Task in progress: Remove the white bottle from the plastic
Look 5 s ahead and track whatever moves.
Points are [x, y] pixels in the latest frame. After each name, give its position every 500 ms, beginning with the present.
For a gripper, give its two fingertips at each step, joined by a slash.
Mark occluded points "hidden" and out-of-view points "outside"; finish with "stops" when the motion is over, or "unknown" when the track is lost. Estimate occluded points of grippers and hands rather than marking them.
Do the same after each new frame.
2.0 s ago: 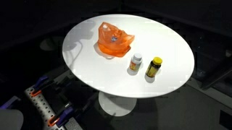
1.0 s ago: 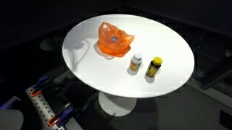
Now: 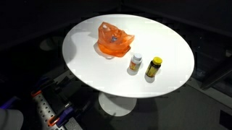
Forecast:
gripper: outside outside outside outside [107, 6]/[93, 1] [107, 9]/[93, 3] [111, 21]/[98, 15] [111, 30]/[100, 23] [110, 34]/[100, 27] [113, 35]/[103, 28] [114, 32]/[104, 26]

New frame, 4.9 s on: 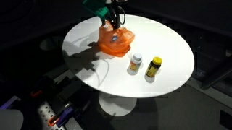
slim white bottle: [107, 36] [107, 36] [107, 36] [107, 35] [104, 32] [98, 21] [93, 8] [90, 15] [91, 23] [94, 31] [96, 36]
gripper: [114, 33]/[104, 26] [112, 32]/[102, 26] [110, 32]/[102, 27] [109, 30]/[105, 28] [105, 27]/[101, 24] [100, 16]/[95, 15] outside [88, 6]/[83, 4] [93, 21]/[89, 19] [97, 28]/[93, 26] [98, 31]/[93, 29]

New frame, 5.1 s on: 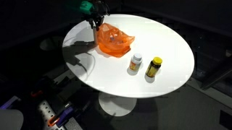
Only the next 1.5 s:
gripper: [98, 31]/[93, 29] [101, 26]/[90, 21] [99, 22]/[88, 15] [86, 14]/[76, 7]

